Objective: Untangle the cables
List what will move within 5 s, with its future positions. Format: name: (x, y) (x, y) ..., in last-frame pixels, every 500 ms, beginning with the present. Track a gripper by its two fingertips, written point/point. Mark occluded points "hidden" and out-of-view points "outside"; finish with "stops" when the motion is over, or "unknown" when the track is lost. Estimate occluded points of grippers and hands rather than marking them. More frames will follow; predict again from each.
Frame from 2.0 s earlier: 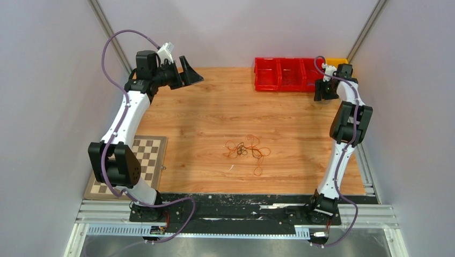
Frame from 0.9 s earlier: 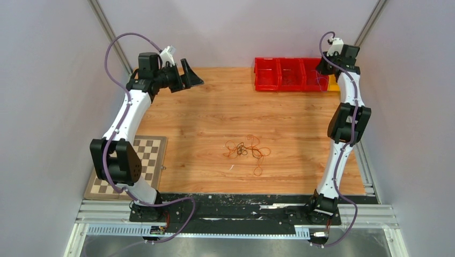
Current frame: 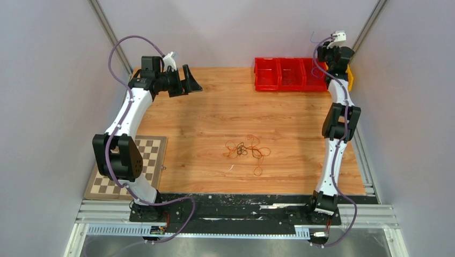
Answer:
purple cable: (315, 56) (313, 69) (312, 72) stops
long orange cable: (250, 152) (250, 152) (250, 152) (250, 152) (250, 152) (250, 152) (250, 152) (249, 151) (247, 143) (245, 117) (228, 143)
short orange cable: (249, 148) (249, 148) (249, 148) (249, 148) (249, 148) (249, 148) (249, 148) (248, 147) (244, 143) (230, 130) (234, 141)
dark brown cable: (244, 150) (244, 150) (244, 150) (244, 150) (244, 150) (244, 150) (244, 150) (243, 150) (237, 146) (218, 140) (215, 148)
robot's left gripper: (188, 92)/(202, 89) (188, 93)/(201, 90) (188, 93)/(201, 90) (188, 93)/(201, 90) (196, 98)/(208, 102) (231, 136)/(235, 146) (234, 140)/(241, 149) (233, 144)/(241, 150) (231, 151)/(231, 151) (215, 145)/(215, 145) (205, 156)/(206, 156)
robot's right gripper: (318, 47)/(318, 47) (313, 70)/(313, 70) (315, 75)/(317, 75) (308, 68)/(322, 68) (307, 63)/(323, 58) (264, 143)/(272, 139) (255, 148)/(262, 146) (247, 143)/(252, 141) (265, 111)/(265, 111) (295, 64)/(295, 64) (302, 54)/(307, 52)

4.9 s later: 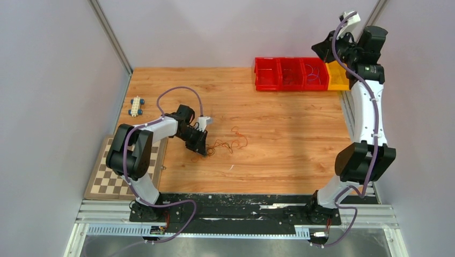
long orange cable: (228, 143) (226, 144) (216, 149) (213, 149) (213, 149) (216, 145) (211, 125) (210, 97) (195, 72) (147, 62) (160, 59)
short orange cable: (234, 141) (233, 142) (228, 146) (226, 146) (229, 145) (234, 145) (235, 135) (261, 125) (259, 122) (149, 138) (186, 135)
dark brown cable: (215, 148) (212, 149) (204, 152) (203, 151) (203, 151) (206, 145) (214, 126) (260, 122) (255, 119) (147, 132) (185, 131)
robot's left gripper: (206, 155)/(206, 156) (206, 155)/(209, 156) (205, 136)/(211, 144) (203, 140)/(206, 150) (193, 134)/(193, 148) (193, 141)/(193, 141) (184, 115)/(184, 115) (174, 72)/(174, 72) (156, 35)/(156, 35) outside outside
robot's right gripper: (311, 47)/(312, 47) (242, 129)/(246, 122) (232, 143)/(235, 140) (227, 147)/(230, 143) (214, 145)/(219, 139) (216, 147)/(218, 144) (231, 130)/(231, 130) (264, 125)/(265, 125) (281, 133)/(283, 132) (285, 136)/(287, 133) (258, 125)/(267, 114)

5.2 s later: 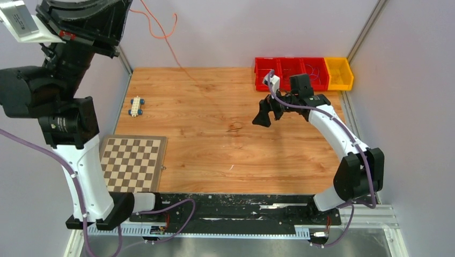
long orange cable: (179, 58) (215, 116) (204, 113) (194, 89) (170, 65) (118, 40) (139, 40) (207, 84) (206, 86) (201, 83) (198, 82)
short orange cable: (235, 130) (261, 148) (260, 149) (262, 148) (274, 144) (290, 141) stops
dark brown cable: (234, 128) (265, 154) (264, 154) (268, 154) (283, 150) (298, 149) stops
robot's left gripper: outside (188, 80)/(188, 80) (177, 74)/(177, 74) (155, 42)/(155, 42) (112, 5)/(112, 5) outside outside (176, 27)/(176, 27) (192, 34)/(192, 34) (189, 33)/(189, 33) (186, 32)/(186, 32)
robot's right gripper: (252, 123)/(261, 111) (254, 126)/(266, 113) (241, 154)/(246, 138) (249, 154)/(250, 149) (265, 146)/(265, 145) (280, 143)/(282, 141) (262, 146)/(266, 140) (240, 113)/(248, 99) (217, 123)/(220, 108) (208, 129)/(213, 114) (198, 122)/(199, 119)

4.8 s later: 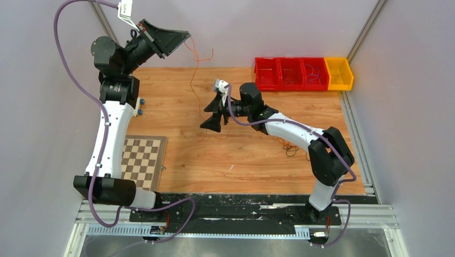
long orange cable: (199, 82) (197, 84) (201, 90) (228, 87) (236, 87) (233, 78) (225, 87) (228, 94) (230, 96) (232, 108) (234, 107)
robot's left gripper: (188, 32)/(188, 32) (162, 30)/(162, 30) (163, 101)/(163, 101) (218, 116)/(218, 116) (231, 112)/(239, 117) (173, 85)/(188, 94) (212, 67)/(223, 84) (233, 75)/(240, 84) (236, 86)/(236, 86) (239, 104)/(239, 104) (242, 107)/(242, 107)
robot's right gripper: (200, 126)/(204, 112) (203, 124)/(203, 123) (232, 69)/(232, 69) (228, 50)/(228, 50) (228, 48)/(228, 48) (232, 53)/(232, 53) (221, 62)/(221, 62) (216, 57)/(217, 57) (231, 56)/(237, 48) (237, 97)/(230, 82) (233, 97)/(228, 88)

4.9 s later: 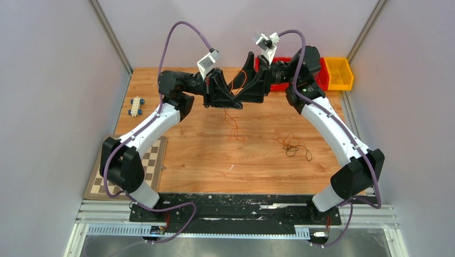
long orange cable: (234, 107) (234, 108) (234, 109) (235, 113) (242, 76) (264, 57) (268, 55) (267, 67) (267, 74) stops
robot's left gripper: (242, 107)/(242, 107) (242, 107)/(242, 107) (242, 108)/(242, 108) (244, 103)/(244, 103) (216, 78)/(228, 91) (189, 78)/(208, 89) (188, 85)/(206, 94) (185, 83)/(203, 92) (184, 84)/(202, 93) (184, 85)/(202, 94) (195, 87)/(211, 96)
robot's right gripper: (233, 98)/(227, 88) (239, 87)/(235, 76) (238, 79)/(235, 73) (238, 72)/(238, 72) (249, 46)/(250, 46) (269, 18)/(269, 18) (274, 26)/(274, 26) (272, 51)/(273, 51) (265, 73)/(265, 73) (262, 71)/(276, 64) (292, 97)/(306, 84)

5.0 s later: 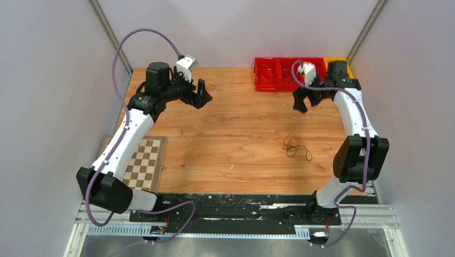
short orange cable: (287, 142) (287, 142) (258, 132) (239, 116) (236, 88) (249, 64) (251, 58) (250, 54) (257, 47) stops
dark brown cable: (298, 151) (298, 151) (261, 144) (244, 128) (241, 106) (249, 84) (250, 82) (246, 78) (251, 75) stops
robot's left gripper: (197, 88)/(212, 98) (211, 105)/(221, 114) (217, 118)/(226, 126) (231, 122)/(238, 130) (238, 117)/(241, 120) (225, 120)/(234, 126) (242, 79)/(251, 86) (250, 81)/(252, 81) (233, 102)/(236, 103) (252, 67)/(259, 69) (252, 75)/(259, 71)
robot's right gripper: (293, 107)/(306, 95) (292, 146)/(297, 142) (265, 140)/(265, 139) (247, 125)/(247, 124) (241, 99)/(241, 98) (257, 64)/(257, 63) (251, 65)/(252, 65) (248, 61)/(248, 61) (268, 38)/(268, 38) (263, 43)/(263, 43) (254, 47)/(254, 47)

